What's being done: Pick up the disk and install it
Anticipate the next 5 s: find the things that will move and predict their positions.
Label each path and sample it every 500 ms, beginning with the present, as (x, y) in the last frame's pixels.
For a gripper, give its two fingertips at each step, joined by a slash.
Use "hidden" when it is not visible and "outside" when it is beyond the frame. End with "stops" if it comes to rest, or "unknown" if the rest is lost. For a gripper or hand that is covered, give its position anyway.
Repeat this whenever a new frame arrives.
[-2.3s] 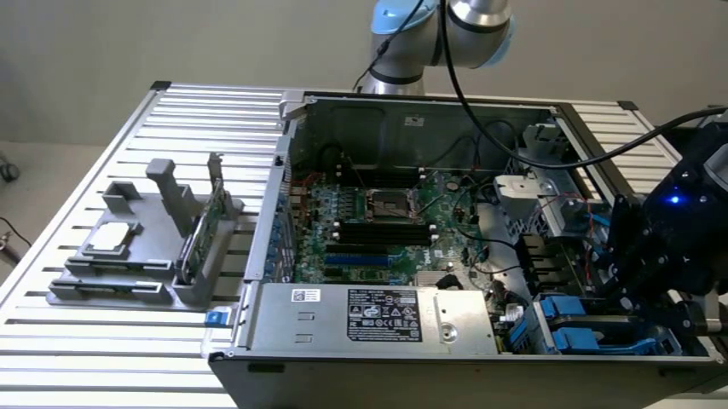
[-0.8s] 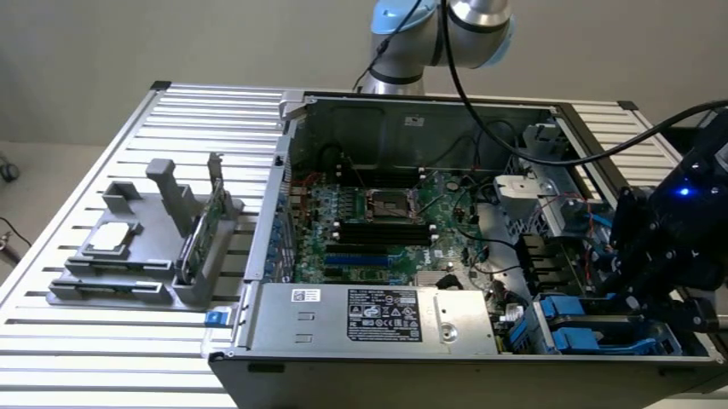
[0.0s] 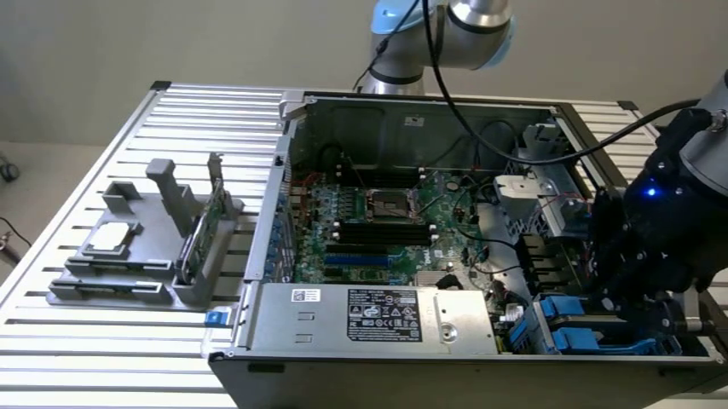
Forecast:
gripper: (593, 311)/(587, 296) (582, 311)/(577, 296) (582, 311)/(577, 296) (582, 311)/(577, 296) (582, 311)/(576, 296) (580, 300)/(574, 285) (587, 286)/(581, 271) (589, 275)/(583, 260) (591, 266)/(585, 252) (598, 265)/(591, 251) (607, 267)/(600, 253)

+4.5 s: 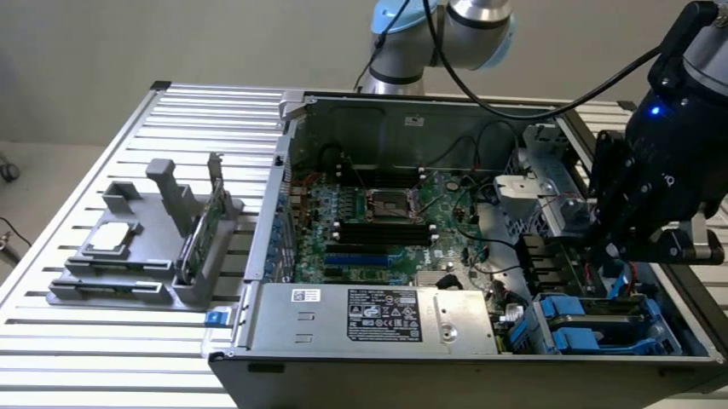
gripper: (598, 265)/(591, 251) (607, 267)/(600, 253) (613, 269)/(606, 255) (616, 270)/(609, 256) (616, 271)/(609, 257) (616, 273)/(608, 259) (616, 274)/(608, 260) (615, 276)/(608, 262) (615, 277)/(607, 263) stops

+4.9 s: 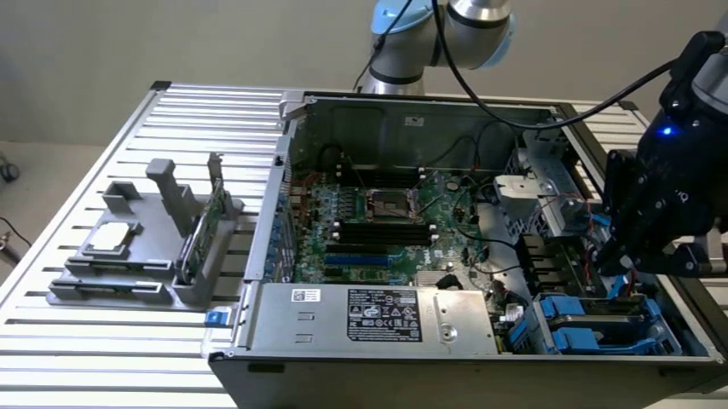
gripper: (612, 274)/(608, 268) (611, 276)/(608, 270) (611, 281)/(608, 274) (610, 284)/(607, 278) (610, 290)/(607, 283) (610, 294)/(607, 288) (609, 297)/(607, 290) (609, 299)/(606, 293) stops

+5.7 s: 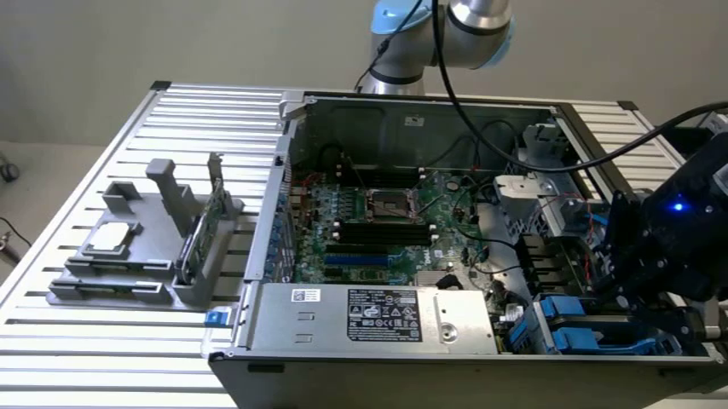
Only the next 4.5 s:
gripper: (607, 304)/(605, 298) (607, 304)/(604, 298) (607, 305)/(604, 299) (606, 306)/(603, 300) (605, 307)/(602, 300) (608, 312)/(602, 297) (603, 312)/(597, 297) (591, 311)/(585, 295) (582, 306)/(576, 291) (572, 295)/(572, 295)

